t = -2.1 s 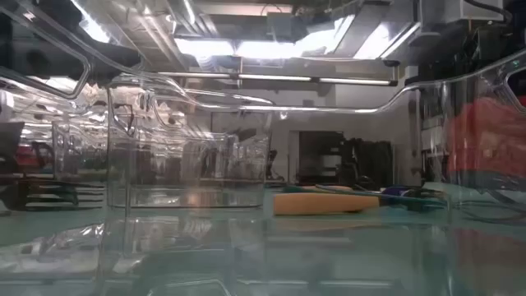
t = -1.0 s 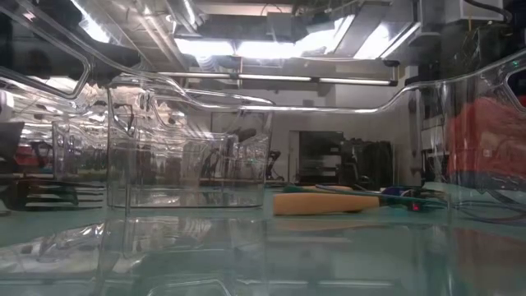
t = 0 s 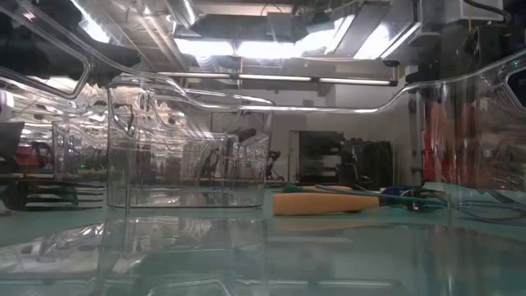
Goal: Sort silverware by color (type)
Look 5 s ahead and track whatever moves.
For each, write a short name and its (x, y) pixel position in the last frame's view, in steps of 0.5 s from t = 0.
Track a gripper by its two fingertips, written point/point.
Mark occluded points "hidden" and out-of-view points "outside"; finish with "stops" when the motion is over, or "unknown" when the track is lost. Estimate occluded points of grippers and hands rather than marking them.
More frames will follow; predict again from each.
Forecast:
iridescent metal fork: (491, 202) (491, 202) (491, 202) (491, 202) (491, 202) (491, 202) (491, 202) (491, 202) (491, 202) (467, 183) (405, 135)
robot's right gripper: (406, 81)/(405, 89) (408, 45)/(405, 57) (395, 53)/(395, 61) (420, 103)/(417, 108) (468, 155)/(462, 155) (487, 182)/(476, 179) (506, 210)/(492, 205) (509, 211)/(495, 206) (505, 210)/(502, 209) (502, 209)/(502, 209) (441, 173)/(441, 173)

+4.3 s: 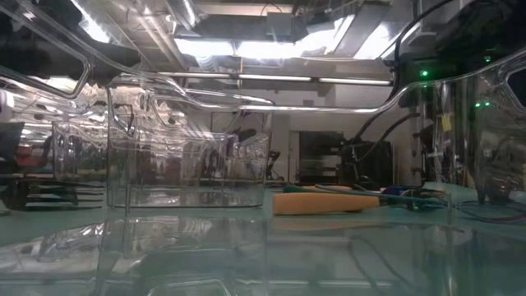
iridescent metal fork: (491, 202) (430, 154) (368, 107) (309, 71) (262, 82) (229, 98) (225, 121) (231, 145) (228, 168) (223, 193) (223, 193)
robot's left gripper: (141, 58)/(139, 55) (141, 58)/(139, 55) (141, 58)/(139, 55) (141, 58)/(139, 55) (141, 58)/(139, 55) (141, 58)/(139, 55) (141, 58)/(139, 55) (141, 58)/(139, 55) (141, 58)/(139, 55) (141, 58)/(139, 54) (137, 36)/(133, 31)
robot's right gripper: (503, 209)/(503, 209) (471, 194)/(471, 194) (389, 130)/(389, 130) (287, 42)/(287, 42) (229, 58)/(229, 58) (214, 115)/(214, 115) (222, 132)/(222, 132) (223, 134)/(223, 134) (222, 131)/(224, 136) (219, 125)/(221, 132) (258, 71)/(258, 77)

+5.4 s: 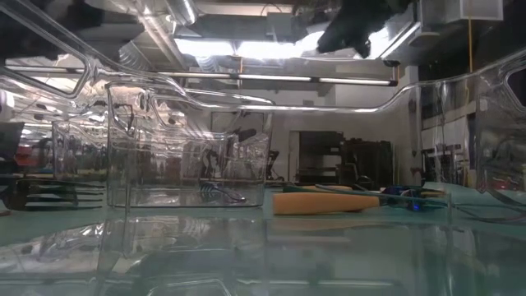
clear plastic bin: (189, 146) (189, 146) (189, 146) (189, 146) (189, 146) (189, 146) (189, 146) (193, 147) (200, 148) (205, 148) (205, 148)
robot's left gripper: (145, 26)/(140, 21) (153, 56)/(147, 51) (102, 111)/(93, 109) (84, 158)/(73, 158) (65, 180)/(53, 181) (58, 196)/(45, 198) (55, 201)/(52, 202) (63, 171)/(62, 171) (80, 96)/(79, 96) (157, 85)/(157, 85) (155, 125)/(155, 125)
robot's right gripper: (319, 44)/(320, 49) (357, 40)/(357, 45) stops

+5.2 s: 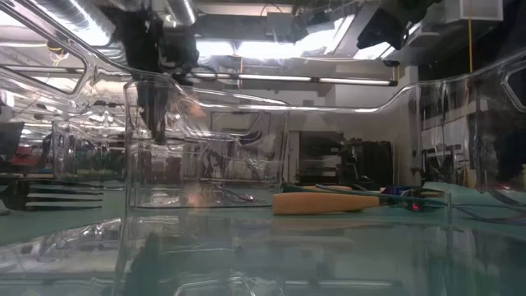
robot's left gripper: (162, 142)/(162, 142) (149, 165)/(149, 165) (141, 177)/(141, 177) (142, 177)/(143, 177) (142, 176)/(143, 178) (144, 172)/(144, 174) (153, 151)/(154, 152) stops
robot's right gripper: (359, 42)/(358, 46) (359, 42)/(358, 47) (359, 42)/(358, 47) (359, 42)/(358, 47) (359, 42)/(358, 47) (362, 45)/(361, 49) (377, 58)/(376, 62) (417, 63)/(409, 66) (423, 109)/(412, 109) (455, 149)/(443, 149) (495, 191)/(481, 191)

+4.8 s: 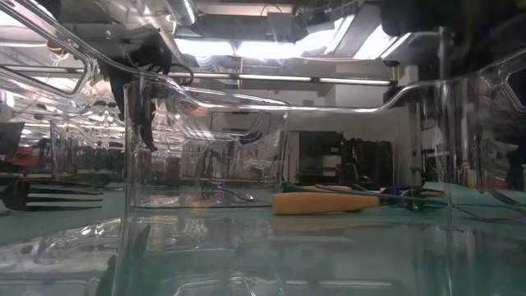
iridescent metal fork: (489, 212) (489, 212) (489, 212) (489, 212) (489, 212) (489, 212) (468, 170) (419, 138) (337, 93) (275, 40) (236, 76)
robot's right gripper: (481, 171)/(467, 171) (497, 207)/(482, 205) (496, 209)/(481, 207) (516, 213)/(500, 212) (517, 221)/(502, 220) (505, 216)/(504, 216) (484, 190)/(484, 190) (410, 145)/(410, 145) (328, 91)/(328, 91) (255, 25)/(255, 25) (219, 73)/(219, 73)

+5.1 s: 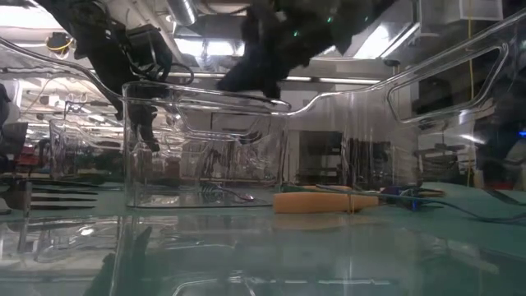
iridescent metal fork: (228, 87) (224, 138) (228, 155) (228, 155) (231, 181) (232, 188) stops
clear plastic bin: (205, 148) (205, 148) (228, 140) (230, 139) (236, 137) (233, 140) (228, 144) (224, 148) stops
robot's right gripper: (217, 91)/(217, 91) (216, 136)/(216, 136) (220, 153)/(220, 153) (220, 153)/(221, 154) (219, 152)/(223, 156) (213, 137)/(217, 142) (232, 96)/(234, 101) (282, 73)/(283, 79) (358, 68)/(358, 73) (457, 121)/(458, 123) outside

